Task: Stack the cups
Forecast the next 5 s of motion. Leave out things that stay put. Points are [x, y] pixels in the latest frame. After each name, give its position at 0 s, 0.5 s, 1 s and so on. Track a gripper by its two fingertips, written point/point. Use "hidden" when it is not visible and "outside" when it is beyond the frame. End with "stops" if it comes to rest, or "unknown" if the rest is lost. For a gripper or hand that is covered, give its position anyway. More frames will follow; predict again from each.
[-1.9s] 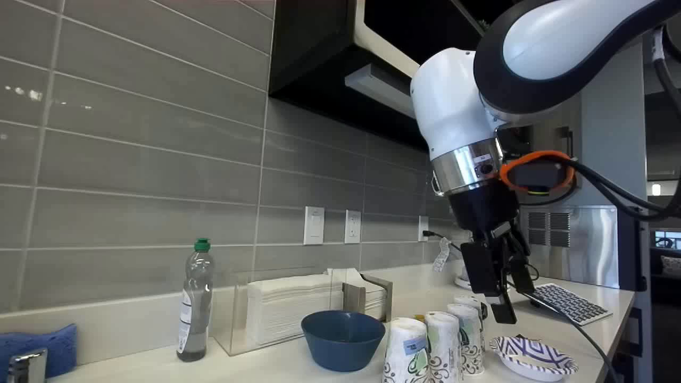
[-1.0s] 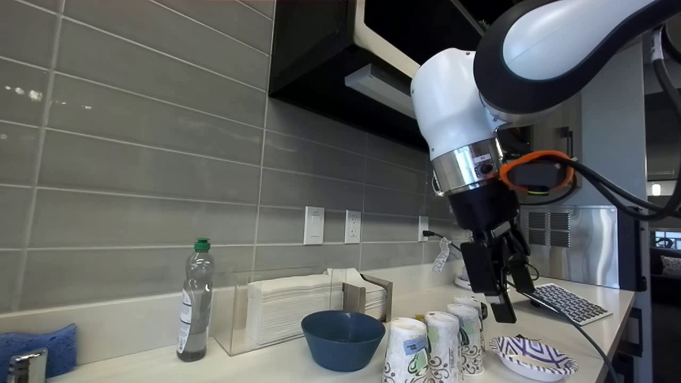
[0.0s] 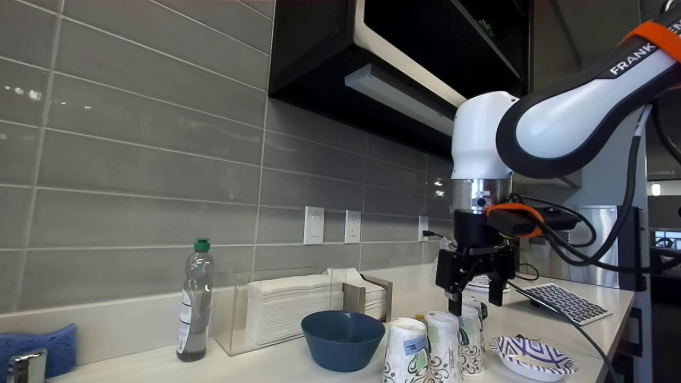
patterned paper cup: [442, 350] [442, 350] [442, 350] [442, 350] [442, 350] [442, 350] [446, 350] [447, 350] [460, 325] [470, 307] [470, 307]
gripper: [494, 303]/[457, 312] [491, 310]/[452, 315] [490, 308]/[451, 310] [489, 308]/[452, 310] [489, 308]/[450, 309] [486, 317]/[451, 317] [472, 322]/[458, 322] [463, 321]/[463, 321] [470, 297]/[469, 297] [484, 271]/[483, 271] [485, 272]/[484, 272]

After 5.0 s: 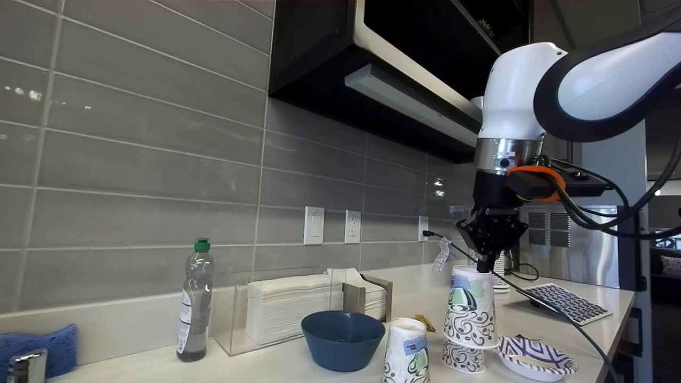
patterned paper cup: [470, 307] [493, 275] [492, 261] [484, 256] [472, 267] [469, 274] [467, 276] [465, 277] stops
gripper: [485, 272]/[484, 272] [505, 241]/[504, 242] [504, 220]/[503, 220] [496, 228]/[495, 228] [480, 241]/[480, 242] [478, 247]/[477, 247] [478, 248]/[477, 248] [474, 251]/[473, 251] [478, 248]/[466, 251] [487, 227]/[465, 238] [484, 217]/[461, 230]

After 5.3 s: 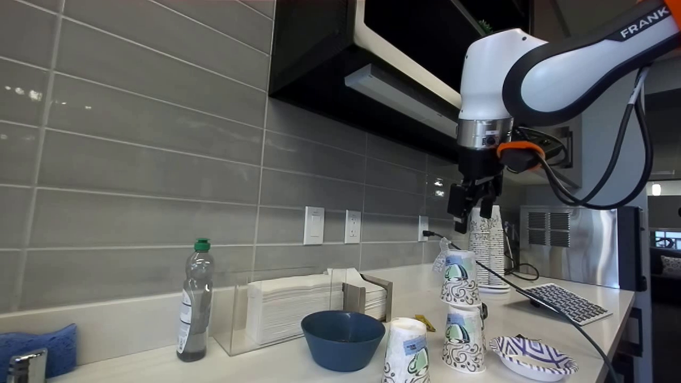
patterned paper cup: [406, 356] [406, 356] [406, 356] [406, 356] [406, 356] [407, 356] [407, 356] [407, 355] [406, 342] [420, 307] [437, 270]
gripper: [484, 217]/[461, 231] [481, 218]/[458, 232] [450, 239]/[425, 244] [445, 252]/[420, 256] [437, 288]/[413, 294] [433, 300]/[410, 308] [432, 314]/[412, 322] [422, 322]/[415, 325] [418, 311]/[417, 312] [437, 269]/[436, 270] [455, 234]/[454, 234]

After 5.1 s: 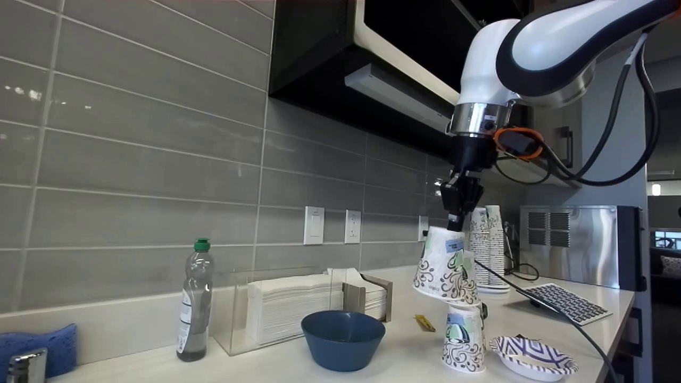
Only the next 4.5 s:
patterned paper cup: [439, 265] [458, 234] [477, 209] [471, 212] [468, 220] [464, 224] [460, 228] [461, 245] [461, 273] [461, 273]
gripper: [454, 233]/[454, 233] [478, 199]/[477, 199] [491, 182]/[491, 182] [484, 187]/[483, 187] [479, 196]/[478, 196] [474, 199]/[474, 199] [470, 204]/[470, 204] [472, 205]/[466, 207] [478, 191]/[460, 194] [487, 185]/[464, 187]

